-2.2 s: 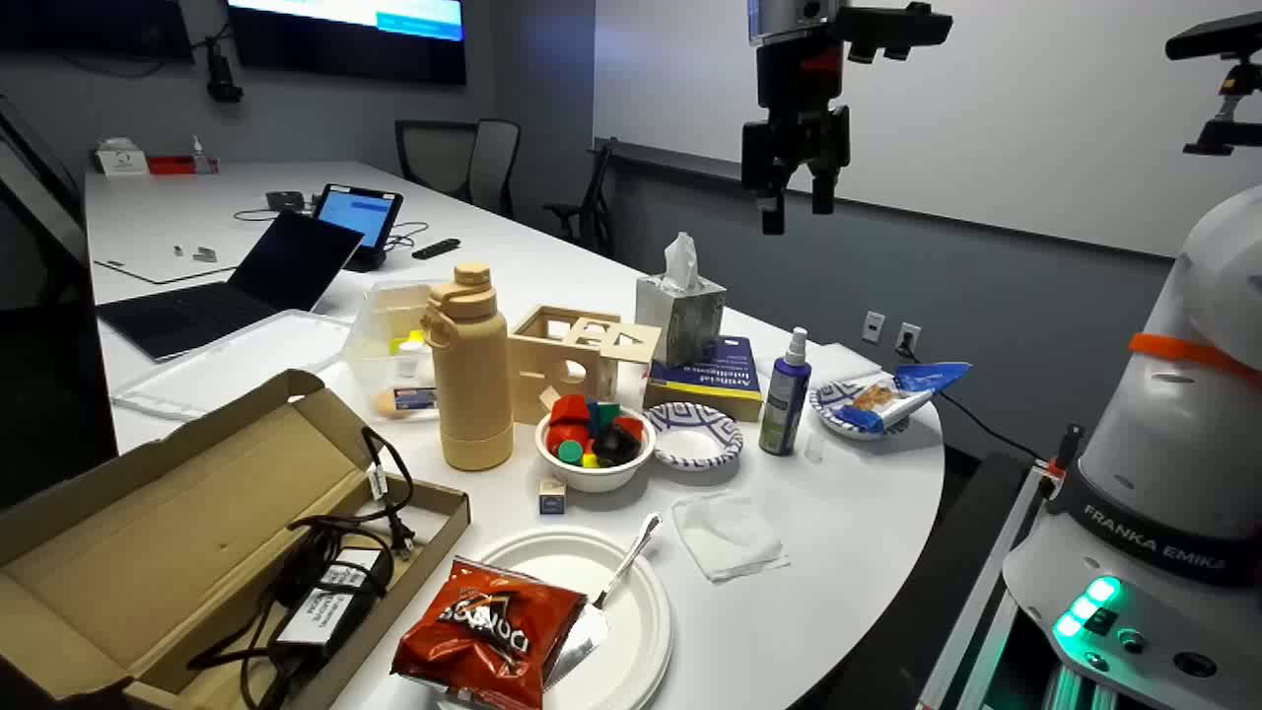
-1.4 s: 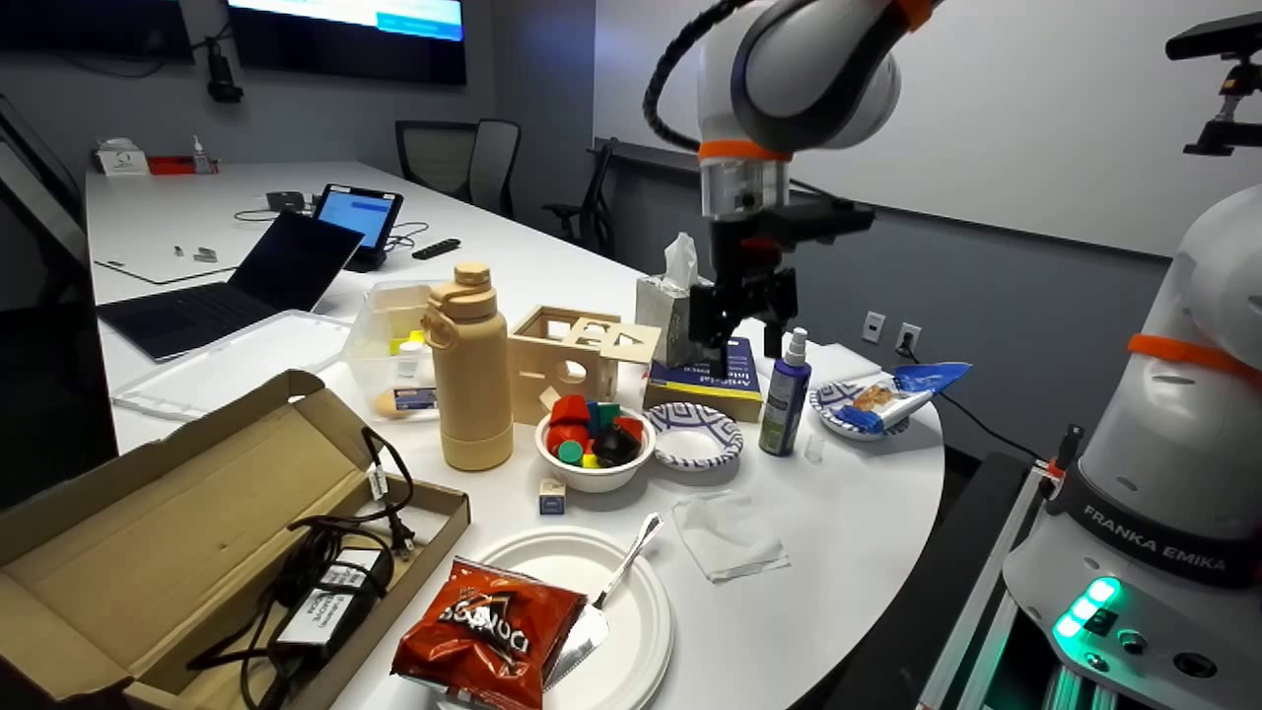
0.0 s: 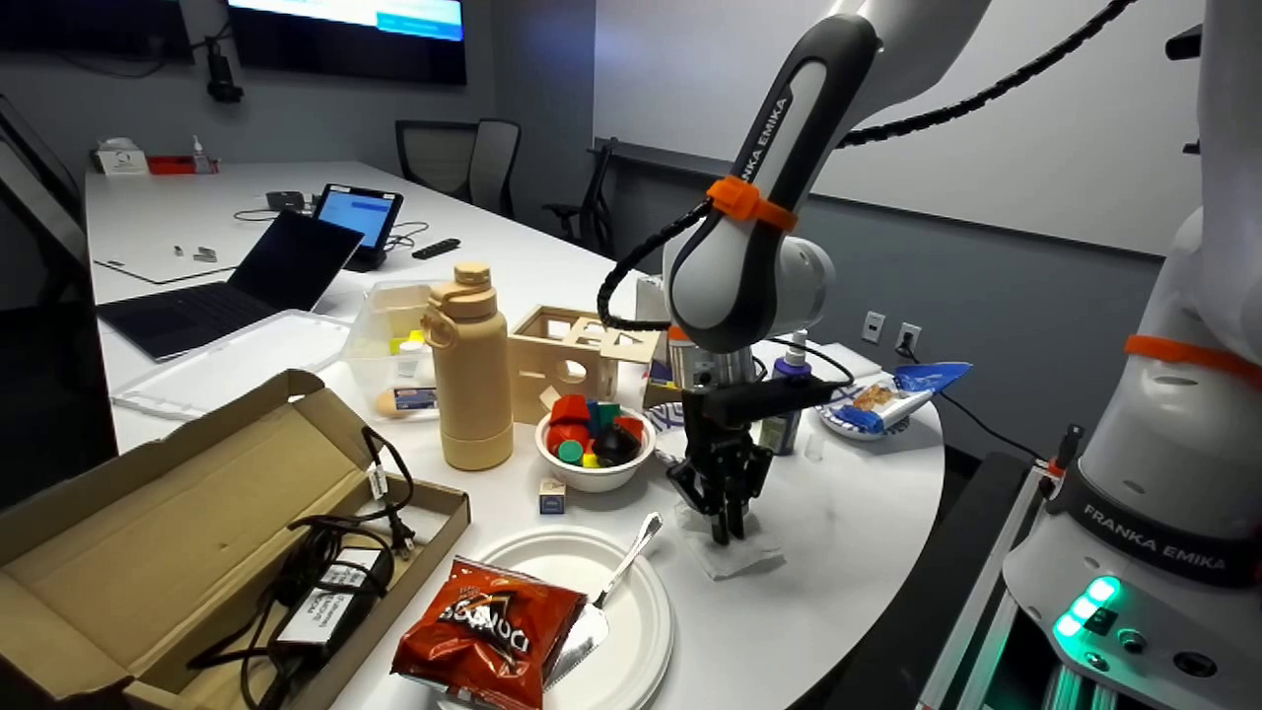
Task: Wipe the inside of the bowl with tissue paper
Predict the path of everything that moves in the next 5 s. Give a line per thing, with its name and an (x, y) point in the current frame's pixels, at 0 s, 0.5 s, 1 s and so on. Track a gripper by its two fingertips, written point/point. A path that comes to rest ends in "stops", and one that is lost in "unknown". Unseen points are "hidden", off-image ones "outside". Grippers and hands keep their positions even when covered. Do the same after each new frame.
white tissue paper: (728, 536) (721, 512) (714, 487) (707, 461) (700, 434) (692, 432) (687, 439) (690, 444) stops
gripper: (737, 536)/(723, 542) (728, 540)/(726, 540) (722, 512)/(720, 512) (712, 461)/(711, 462) (704, 432)/(703, 433) (692, 430)/(691, 430) (677, 437)/(676, 437) (672, 452)/(671, 452) (701, 456)/(699, 456) (692, 451)/(690, 451) (684, 459)/(682, 459)

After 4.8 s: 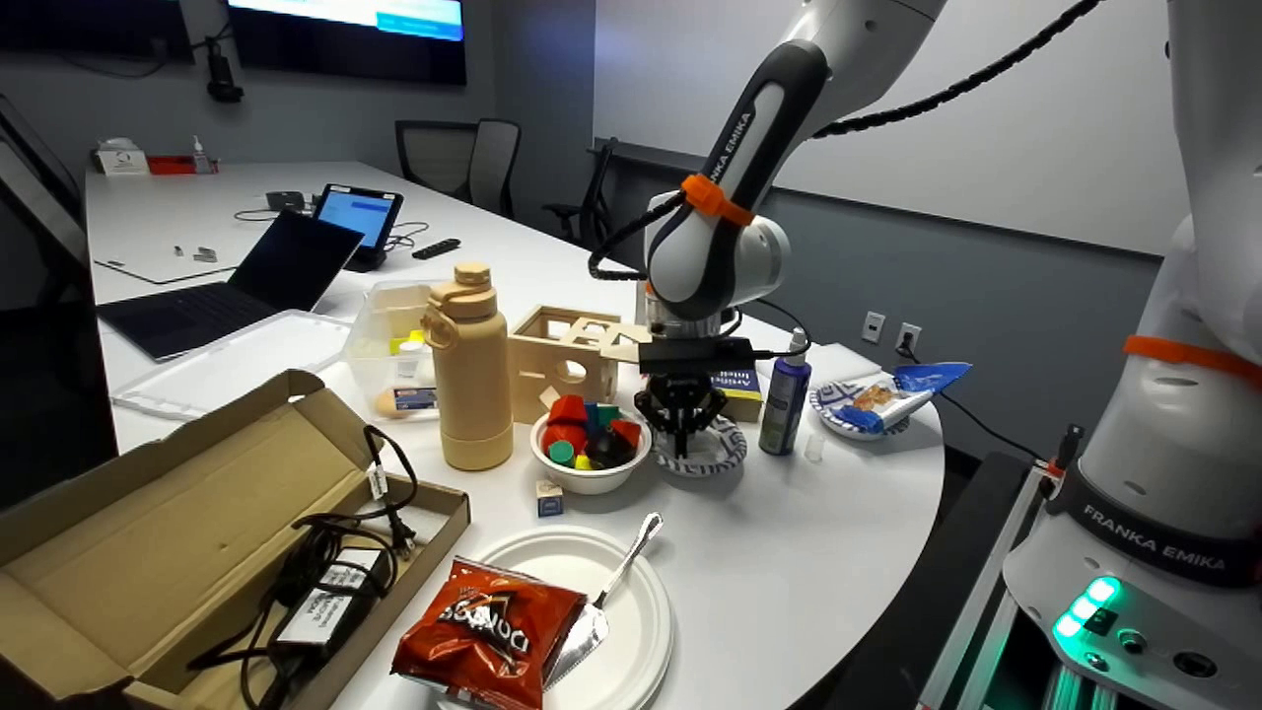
gripper: (682, 455)/(680, 455) (699, 461)/(697, 461) (705, 456)/(704, 456) (691, 449)/(690, 449) (684, 453)/(683, 453) (709, 460)/(707, 460) (708, 451)/(707, 451) (691, 446)/(690, 446) (683, 451)/(681, 451) (709, 463)/(708, 463) (718, 454)/(717, 454)

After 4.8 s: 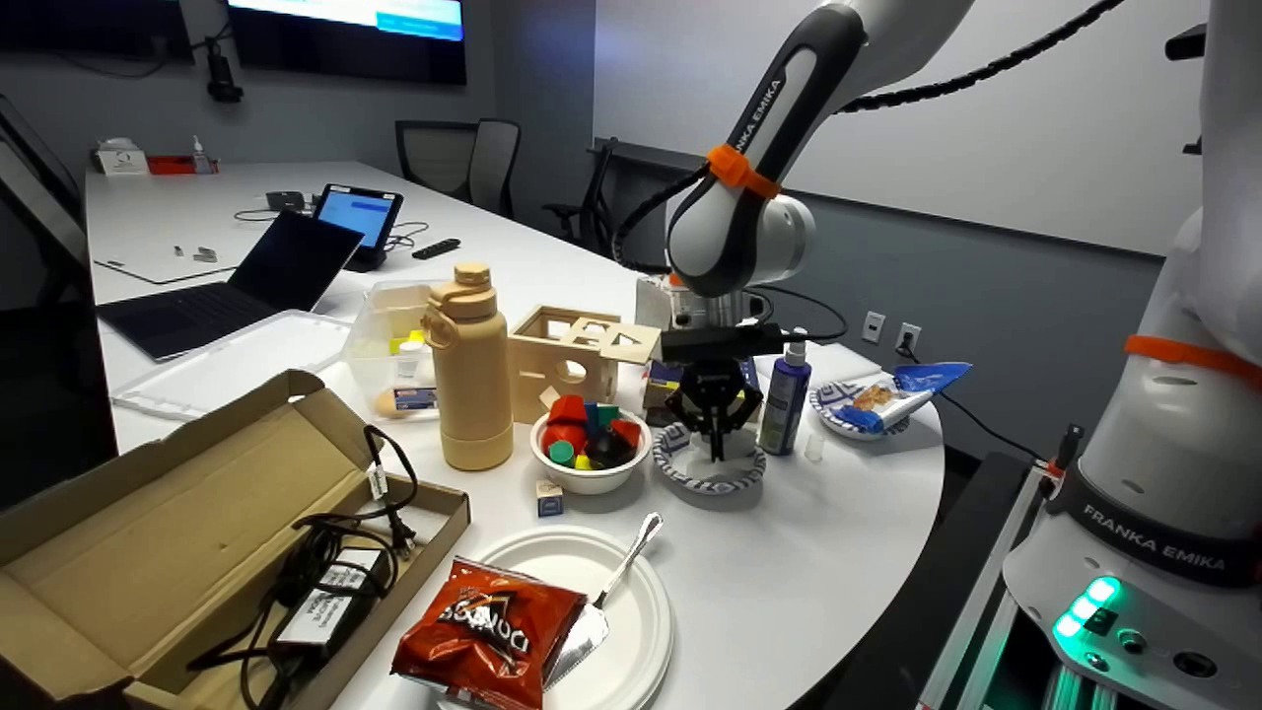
white tissue paper: (712, 456) (710, 450) (709, 454) (708, 458) (709, 460) (703, 454) (692, 461) (699, 467) (714, 462) (760, 452) (805, 450)
gripper: (719, 458)/(717, 459) (712, 450)/(710, 450) (693, 450)/(691, 450) (690, 461)/(688, 461) (716, 463)/(714, 463) (706, 452)/(704, 453) (679, 460)/(677, 460) (708, 471)/(706, 471) (705, 464)/(703, 464) (729, 437)/(727, 437) (810, 451)/(808, 452)

